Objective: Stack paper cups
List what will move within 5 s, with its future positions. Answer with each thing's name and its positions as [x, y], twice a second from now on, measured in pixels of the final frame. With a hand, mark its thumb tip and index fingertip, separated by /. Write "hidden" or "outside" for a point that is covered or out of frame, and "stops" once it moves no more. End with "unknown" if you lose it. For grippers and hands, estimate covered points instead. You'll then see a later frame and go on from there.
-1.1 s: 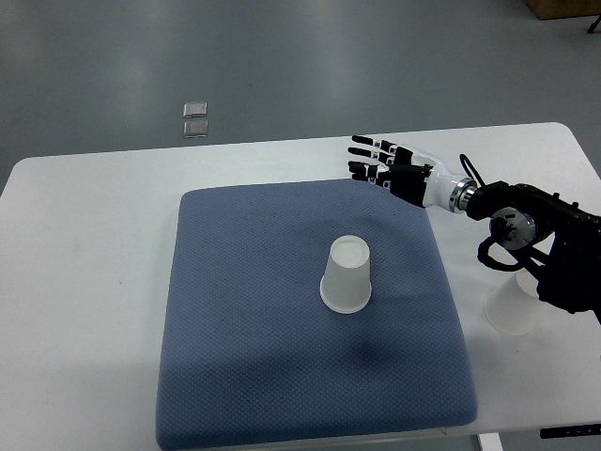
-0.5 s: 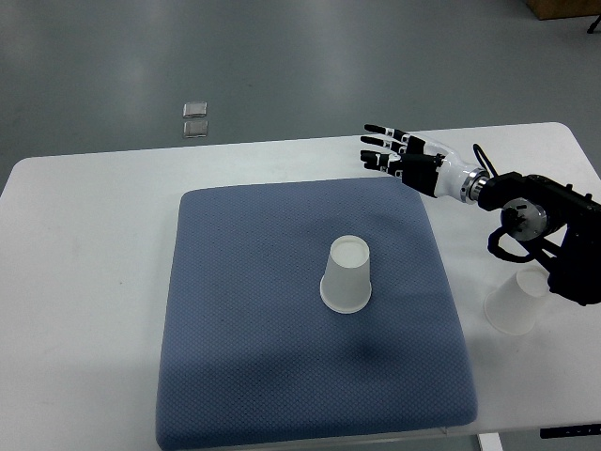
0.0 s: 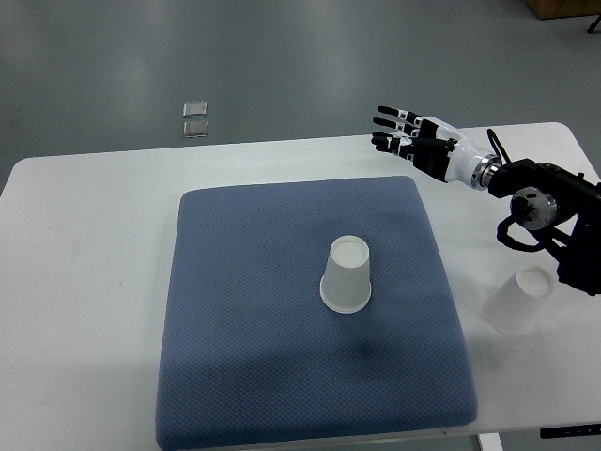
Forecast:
white paper cup: [517, 301] [517, 301] [517, 301] [517, 301] [517, 300] [516, 298] [514, 297] [509, 298] [502, 302] [497, 300] [494, 233]
five-fingered robot hand: [373, 141]/[377, 108] [421, 138]/[417, 87] [470, 191]/[442, 131] [511, 256]/[469, 197] [536, 296]/[486, 242] [537, 300]/[491, 254] [537, 303]/[496, 266] [533, 308]/[494, 276] [526, 311]/[486, 278] [517, 306]/[483, 278] [515, 240]/[482, 211]

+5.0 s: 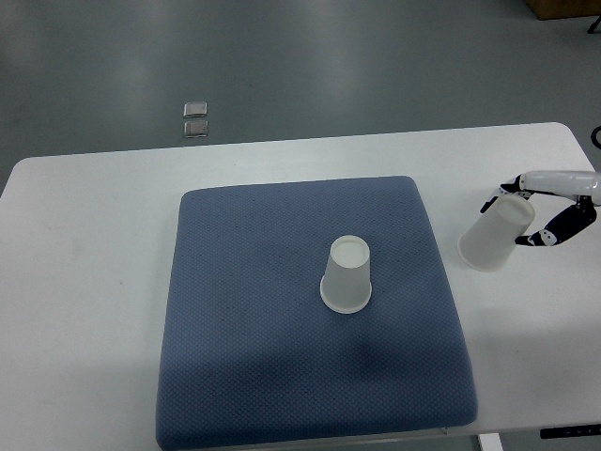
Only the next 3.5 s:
white paper cup: [494, 233] [413, 204] [362, 215] [357, 226] [357, 237] [350, 261] [347, 270] [347, 271]
five-fingered robot hand: [516, 241]/[482, 211] [438, 209]/[397, 181] [387, 219]/[344, 193] [382, 229]/[338, 205] [382, 241]/[337, 217] [382, 238]/[325, 188] [373, 196]/[341, 142] [373, 160]/[368, 120]

